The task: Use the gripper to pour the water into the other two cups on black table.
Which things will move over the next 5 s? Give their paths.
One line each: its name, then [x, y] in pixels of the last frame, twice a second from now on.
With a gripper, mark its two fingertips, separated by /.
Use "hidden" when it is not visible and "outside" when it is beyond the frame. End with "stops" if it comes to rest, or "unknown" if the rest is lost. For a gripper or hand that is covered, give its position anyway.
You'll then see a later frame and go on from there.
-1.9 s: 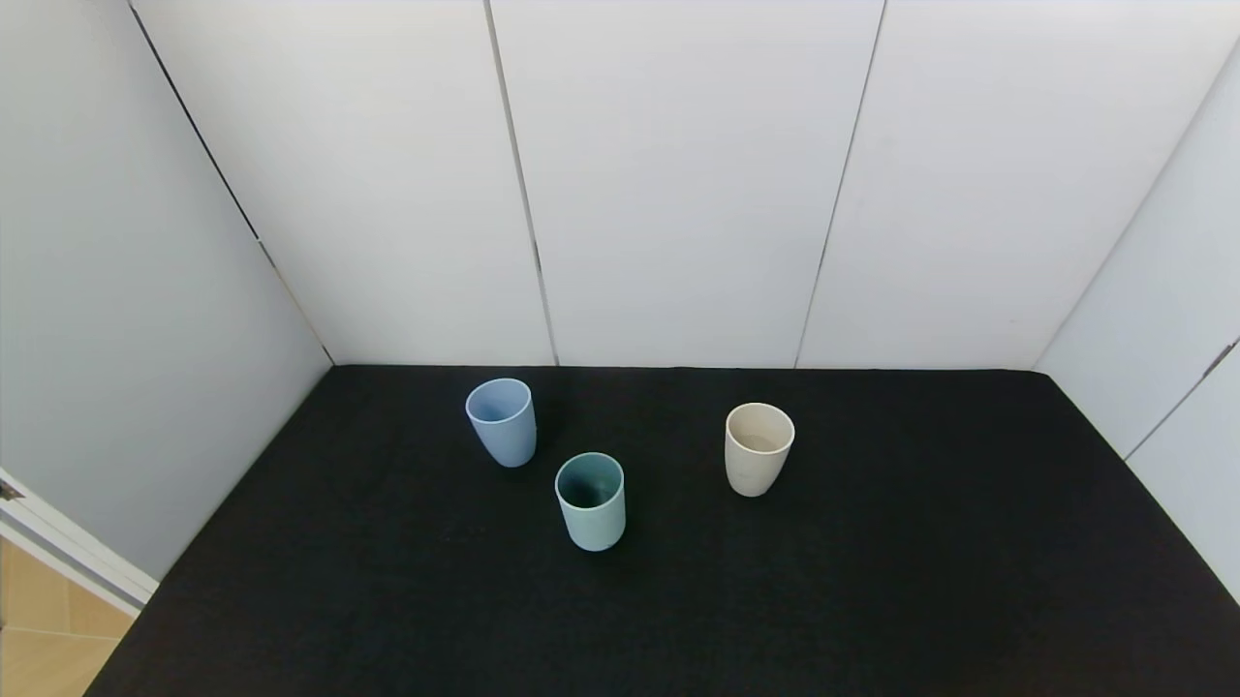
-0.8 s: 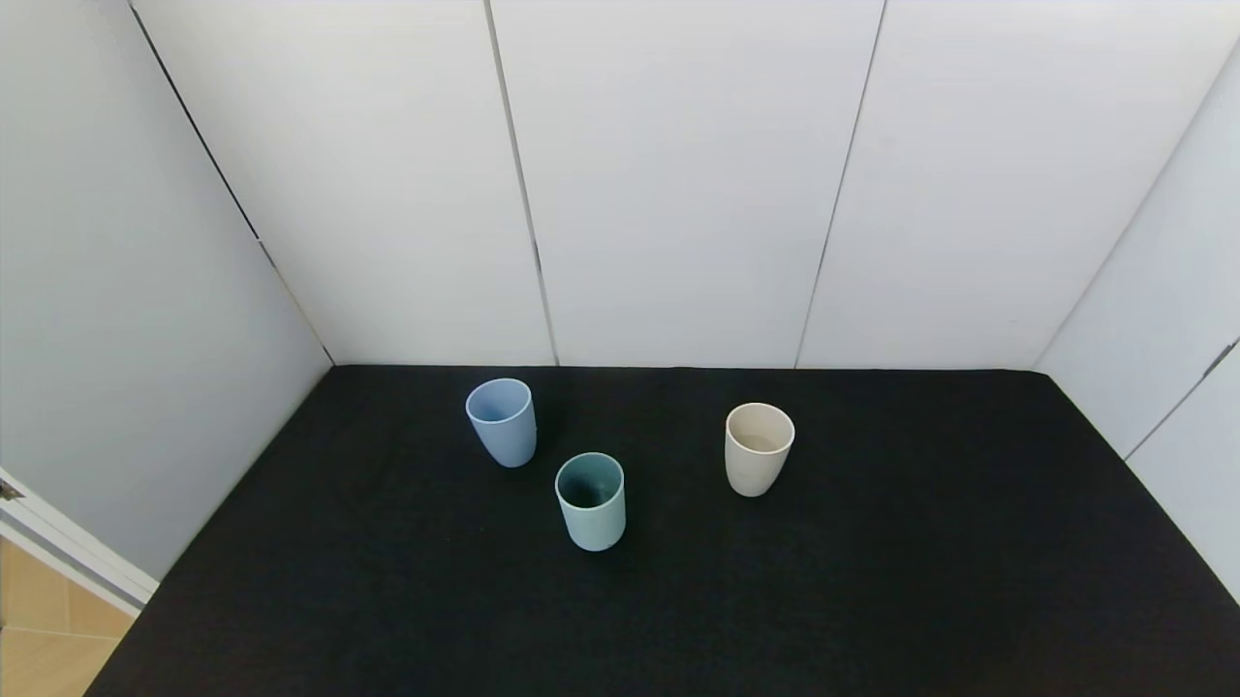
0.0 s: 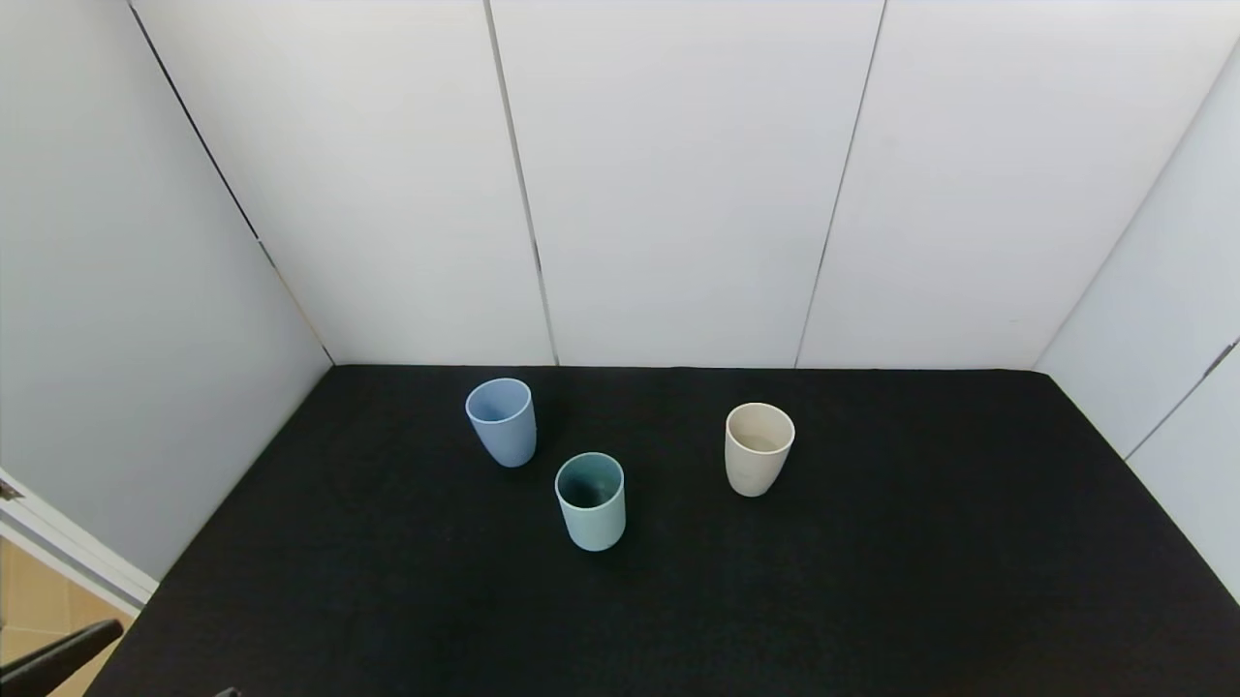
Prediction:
robot's left gripper: [86, 648]/outside [267, 571]/[364, 623] [399, 551]/[478, 601] [473, 542]/[545, 591] [516, 528]/[585, 573] [535, 514]/[603, 555] [549, 497]/[615, 536] [565, 490]/[630, 528] [570, 486]/[635, 523] [574, 479]/[639, 514] [585, 481]/[630, 505]

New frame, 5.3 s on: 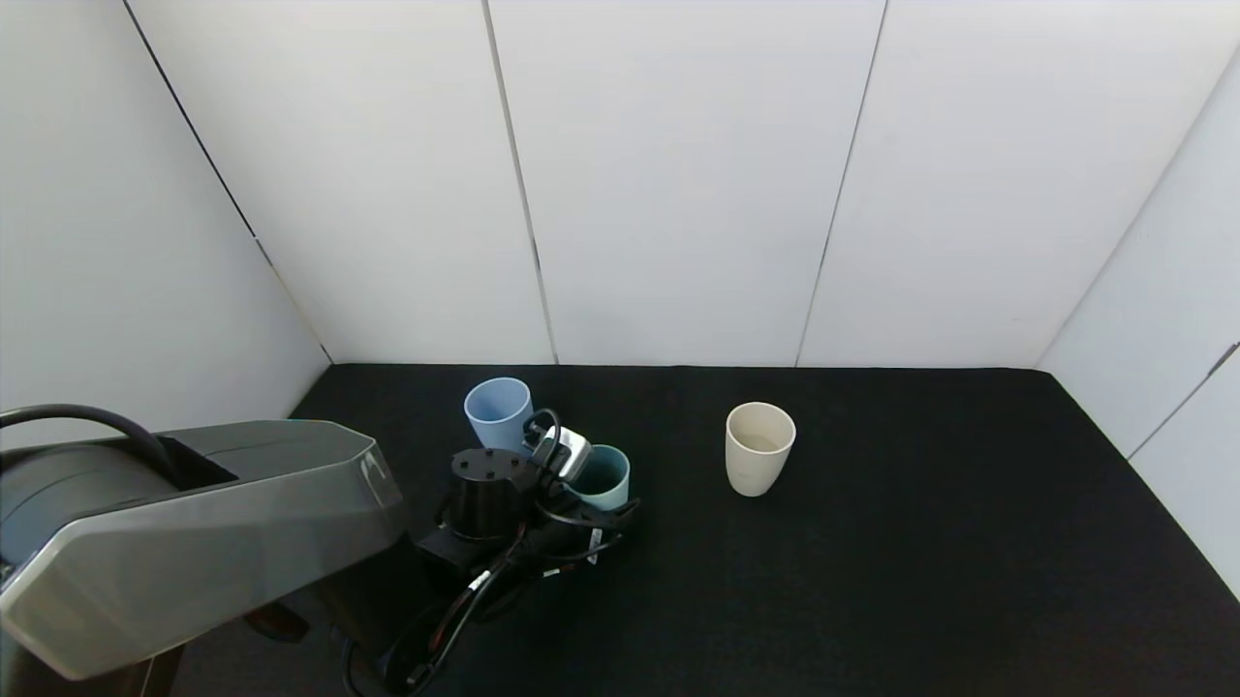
teal cup: [597, 494] [593, 490] [568, 465] [502, 407] [447, 372] [415, 358] [412, 360] [411, 360] [411, 358] [421, 358] [428, 357]
robot's left gripper: [585, 480]/[629, 504] [583, 477]/[627, 501] [555, 457]/[602, 480] [492, 400]/[541, 423] [436, 363]/[486, 384] [392, 345]/[440, 370] [399, 350]/[442, 379] [395, 339]/[434, 377] [394, 336]/[427, 381] [408, 334]/[434, 382] [411, 330]/[431, 382]

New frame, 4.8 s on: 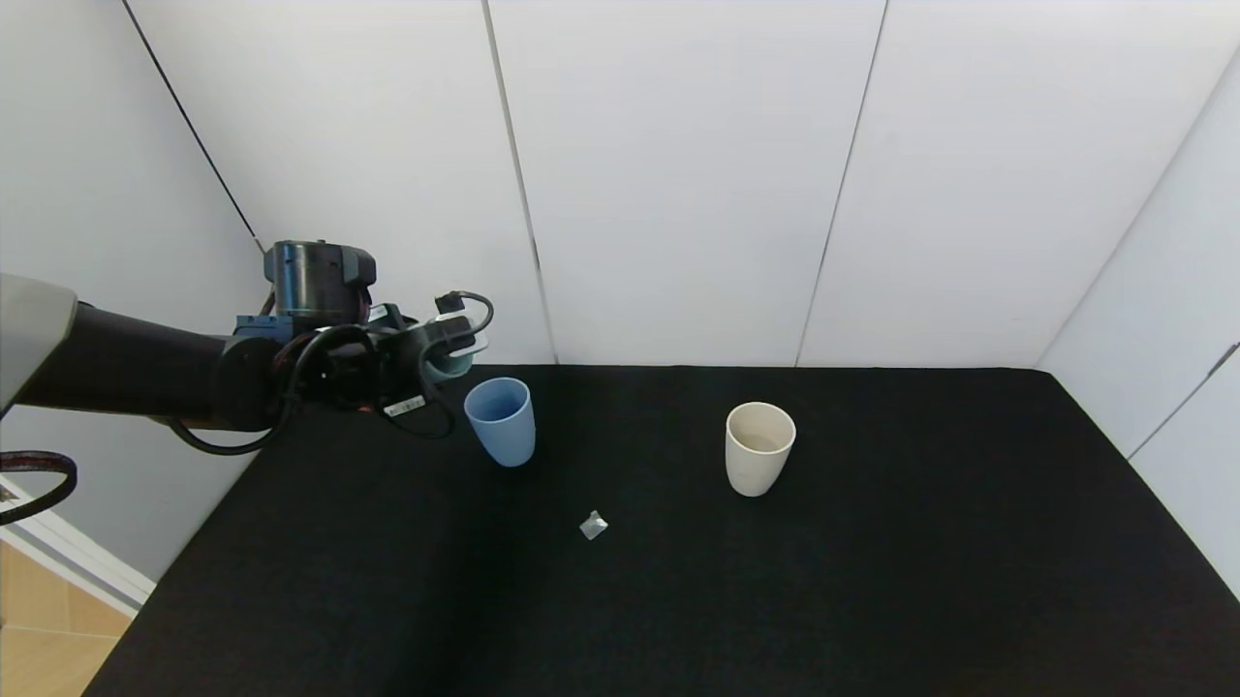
teal cup: [426, 358] [430, 356] [436, 356] [436, 355] [433, 352] [450, 345] [524, 330] [620, 333] [667, 344] [689, 354] [711, 364]
robot's left gripper: [410, 331]/[431, 382] [410, 329]/[427, 381] [414, 327]/[428, 380] [418, 328]/[432, 381] [415, 330]/[434, 382] [419, 321]/[453, 368] [497, 303]/[539, 347] [593, 308]/[634, 356] [658, 322]/[694, 373] [680, 340]/[703, 393] [682, 343]/[696, 397]

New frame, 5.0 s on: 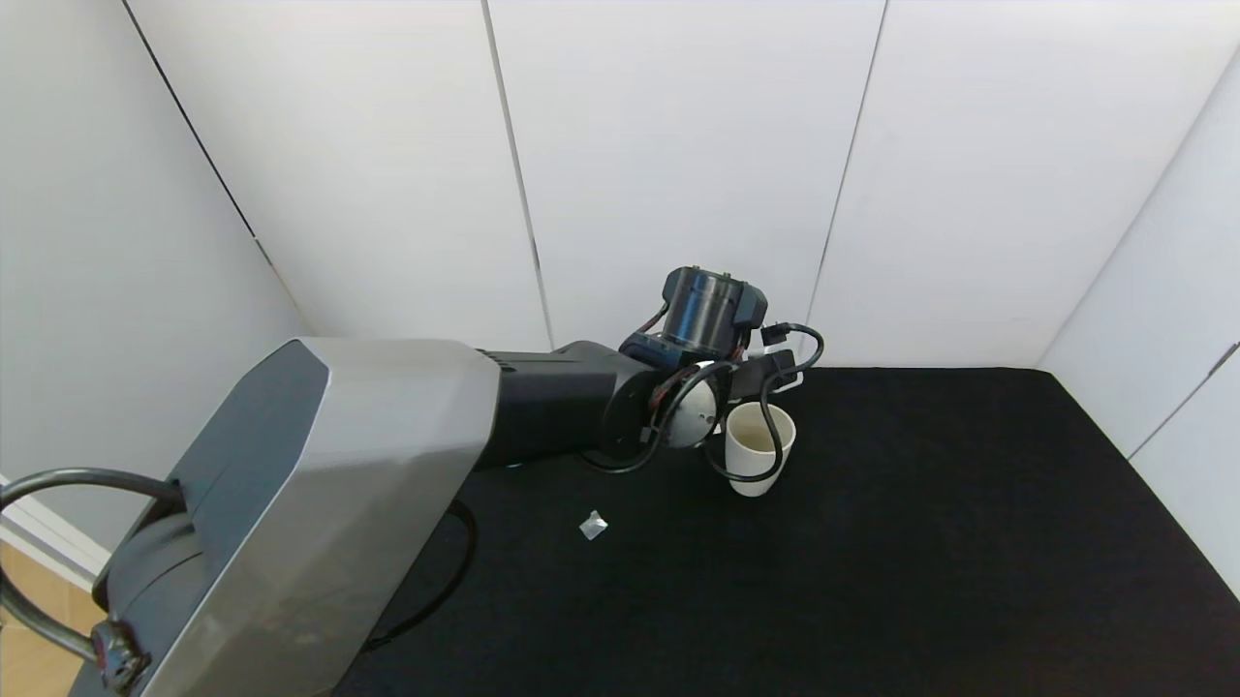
teal cup: [711, 364] [709, 366] [706, 367] [700, 364] [703, 366] [701, 368] [697, 372] [645, 384] [592, 397] [528, 411] [418, 431]
robot's left gripper: [682, 343]/[696, 397] [684, 341]/[689, 396] [692, 334]/[691, 388] [699, 327]/[697, 380] [707, 330]/[704, 382] [706, 332]/[703, 385] [698, 337]/[699, 390] [656, 353]/[670, 406] [590, 365]/[623, 411] [505, 383]/[550, 419] [401, 412]/[456, 433]

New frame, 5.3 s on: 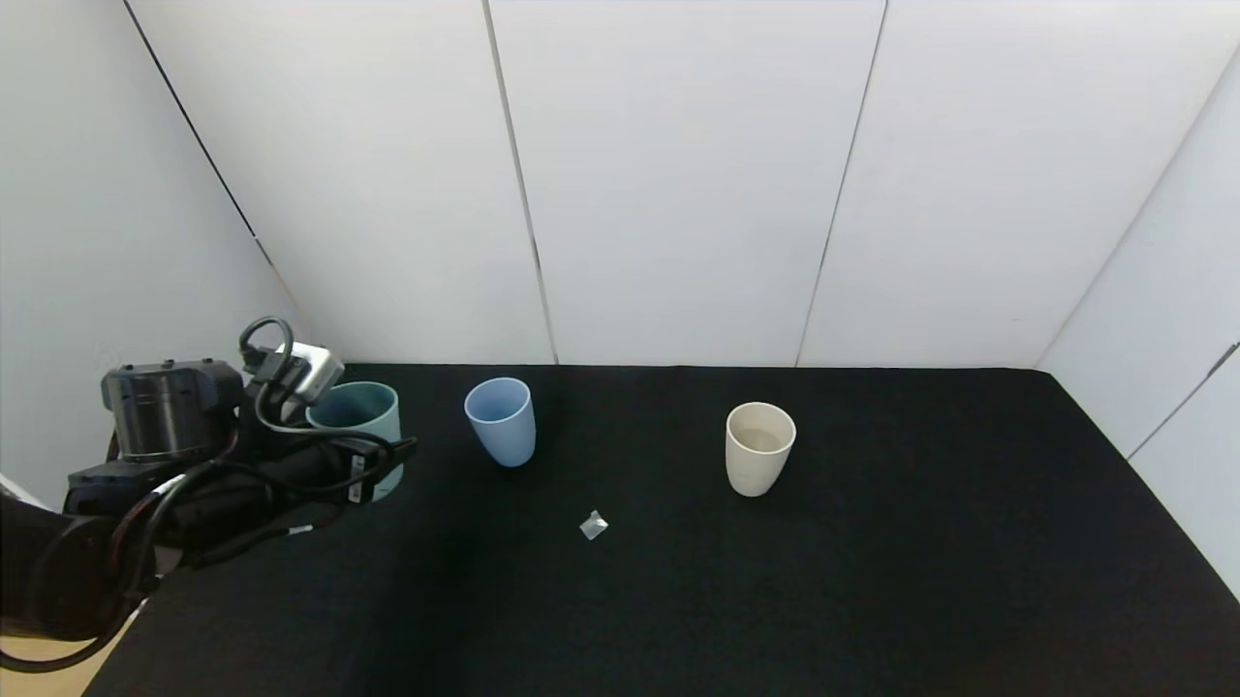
teal cup: [358, 441] [336, 473] [344, 477] [354, 487] [358, 499] [358, 503] stops
robot's left gripper: [350, 428]/[408, 443] [323, 466]/[381, 471] [331, 470]/[387, 472] [341, 481]/[395, 481] [347, 495]/[401, 495] [340, 498]/[407, 497] [330, 492]/[405, 492] [314, 489]/[396, 490] [281, 485]/[373, 486] [225, 505]/[332, 507] [175, 567]/[295, 569]

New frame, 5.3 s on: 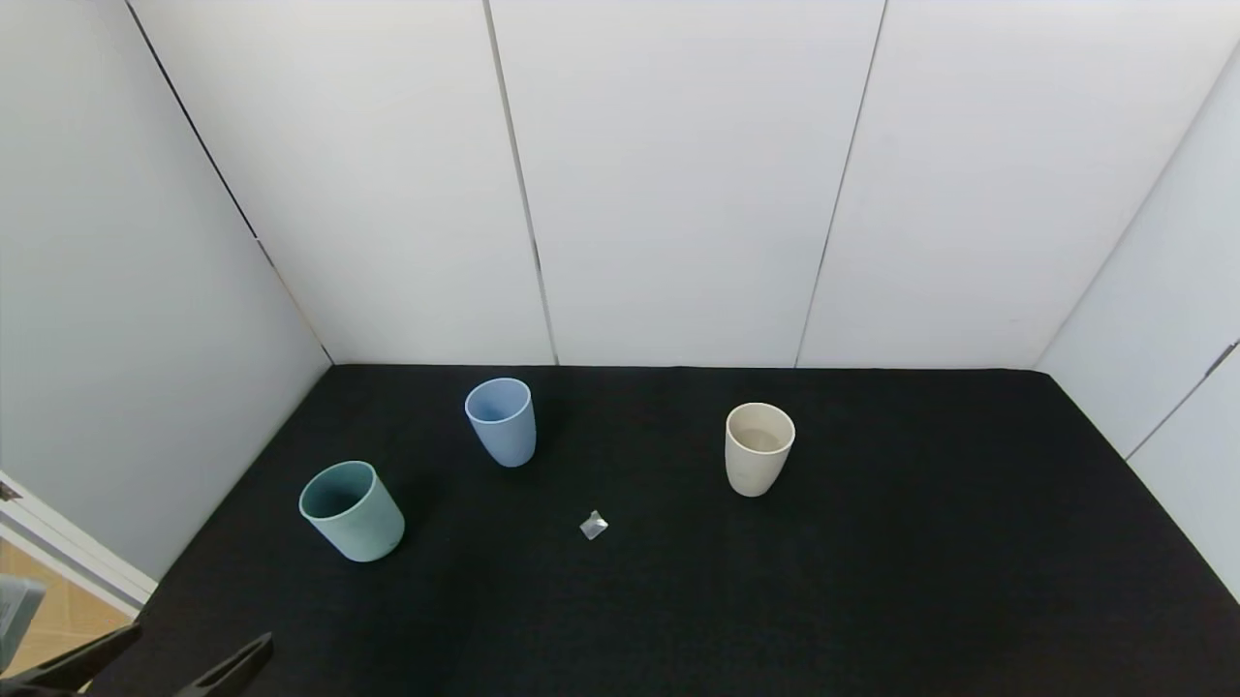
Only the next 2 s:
robot's left gripper: [136, 632]/[265, 635] [73, 688]/outside outside outside outside

